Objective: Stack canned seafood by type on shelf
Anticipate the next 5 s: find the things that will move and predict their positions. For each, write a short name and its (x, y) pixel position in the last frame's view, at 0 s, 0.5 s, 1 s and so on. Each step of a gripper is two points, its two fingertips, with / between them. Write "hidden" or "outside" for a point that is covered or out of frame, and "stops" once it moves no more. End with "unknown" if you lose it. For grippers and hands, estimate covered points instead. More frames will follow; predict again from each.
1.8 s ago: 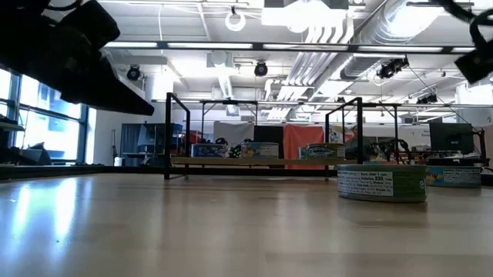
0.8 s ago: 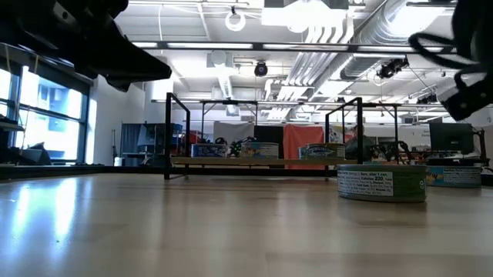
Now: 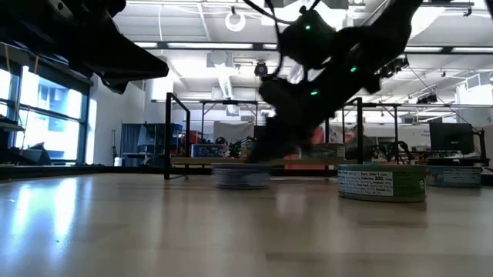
dark blue tuna can: (242, 176) (190, 176) (189, 176) (194, 178) (199, 178) (204, 178) (207, 169) (207, 148) (206, 141) (205, 148) (205, 148)
robot's left gripper: (167, 72)/(166, 71) (136, 125)/(136, 123) (159, 170)/(160, 170) (146, 137)/(146, 137) (174, 129)/(166, 134) (199, 170)/(194, 178) (200, 154)/(200, 154) (209, 139)/(209, 139) (216, 127)/(216, 127) (210, 138)/(210, 139) (208, 98)/(211, 100)
robot's right gripper: (249, 166)/(249, 166) (237, 158)/(237, 158) (214, 176)/(214, 176) (237, 199)/(237, 199) (236, 198)/(236, 198) (236, 198)/(236, 198) (246, 197)/(246, 197) (249, 195)/(249, 195) (257, 202)/(257, 202) (256, 200)/(256, 200) (256, 193)/(256, 193)

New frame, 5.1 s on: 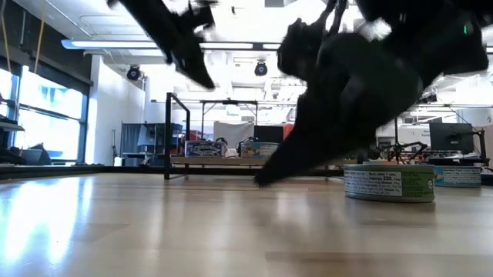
green tuna can: (389, 183) (389, 183) (389, 183) (389, 183) (377, 182) (377, 170) (372, 159) (359, 150) (325, 136) (252, 119) (271, 124)
robot's left gripper: (209, 87)/(212, 88) (213, 62)/(214, 61) (349, 99)/(353, 99) (389, 173)/(392, 183) (379, 168)/(379, 168) (383, 133)/(383, 133) (386, 123)/(386, 123) (297, 90)/(297, 90) (178, 79)/(178, 79) (155, 110)/(155, 110) (147, 125)/(147, 125)
robot's right gripper: (257, 180)/(257, 180) (361, 91)/(353, 99) (465, 64)/(449, 76) (472, 63)/(457, 75) (455, 83)/(427, 87) (408, 169)/(388, 135) (374, 171)/(368, 155) (351, 147)/(351, 140) (330, 127)/(331, 122) (245, 115)/(248, 110) (253, 118)/(253, 114)

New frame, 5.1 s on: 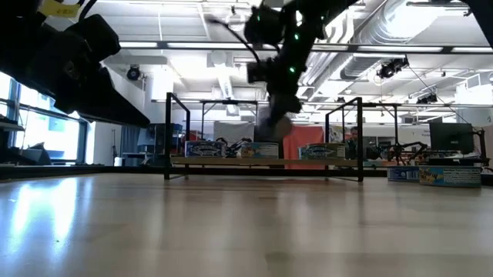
green tuna can: (274, 125) (308, 129) (309, 124) (312, 126) (319, 132) (319, 134) (314, 133) (311, 134) (310, 137) (309, 140) (310, 141)
robot's right gripper: (270, 124)/(269, 119) (302, 130)/(302, 125) (301, 125)/(302, 120) (305, 128)/(307, 122) (314, 136)/(314, 130) (313, 142)/(313, 136) (305, 135)/(305, 130) (304, 134)/(305, 128) (303, 142)/(304, 133) (303, 145)/(303, 136) (287, 126)/(292, 120)

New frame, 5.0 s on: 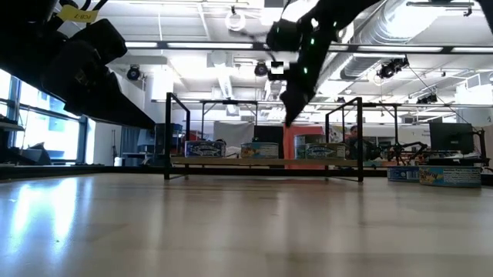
light blue yellowfin tuna can: (451, 176) (451, 176) (451, 176) (451, 176) (451, 176) (451, 176) (407, 177) (334, 179) (321, 179) (309, 179) (307, 178)
robot's left gripper: (153, 126)/(153, 126) (153, 126)/(153, 126) (159, 115)/(159, 115) (167, 102)/(167, 102) (185, 69)/(185, 69) (193, 59)/(193, 59) (185, 44)/(185, 44) (200, 65)/(200, 65) (272, 122)/(270, 133) (284, 157)/(280, 163) (285, 156)/(283, 159)
robot's right gripper: (287, 126)/(292, 120) (318, 73)/(305, 79) outside (455, 127)/(457, 128) (404, 135)/(413, 134) (427, 171)/(439, 163) (402, 174)/(403, 173) (331, 175)/(332, 175) (294, 120)/(294, 120) (366, 5)/(366, 5) outside

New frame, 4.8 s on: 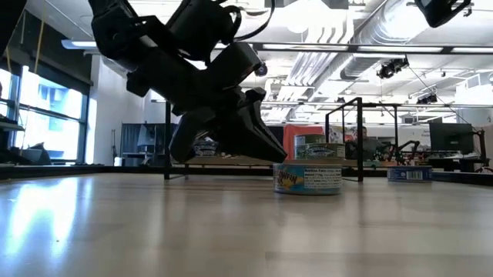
light blue yellowfin tuna can: (307, 178) (307, 178) (317, 181) (328, 181) (337, 181) (336, 181) (328, 167) (326, 160) (321, 155) (281, 82) (268, 112)
robot's left gripper: (283, 159)/(283, 160) (289, 155)/(281, 167) (313, 166)/(312, 167) (340, 127)/(340, 128) (329, 161)/(321, 173) (326, 180)/(326, 181) (323, 145)/(323, 145) (327, 129)/(327, 129) (270, 119)/(269, 121) (203, 130)/(203, 130) (168, 157)/(167, 158)
robot's right gripper: outside outside (399, 34)/(378, 55) (417, 126)/(387, 124) (409, 63)/(377, 72) (416, 138)/(385, 122) (363, 136)/(348, 113) (342, 173)/(330, 146) (332, 161)/(329, 149) (285, 82)/(288, 77) (255, 115)/(255, 109)

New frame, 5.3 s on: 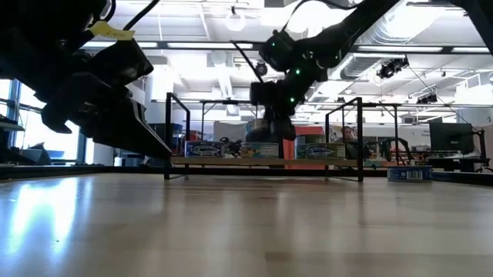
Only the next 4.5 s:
robot's left gripper: (169, 156)/(168, 157) (170, 155)/(169, 155) (170, 155)/(169, 155) (169, 155)/(169, 156) (170, 155)/(169, 155) (174, 147)/(174, 147) (194, 110)/(194, 110) (198, 99)/(198, 98) (202, 92)/(201, 90) (201, 92)/(201, 91)
robot's right gripper: (262, 135)/(261, 128) (262, 140)/(260, 127) (262, 132)/(261, 118) (261, 132)/(261, 119) (258, 126)/(261, 114) (320, 66)/(308, 84) outside outside outside outside

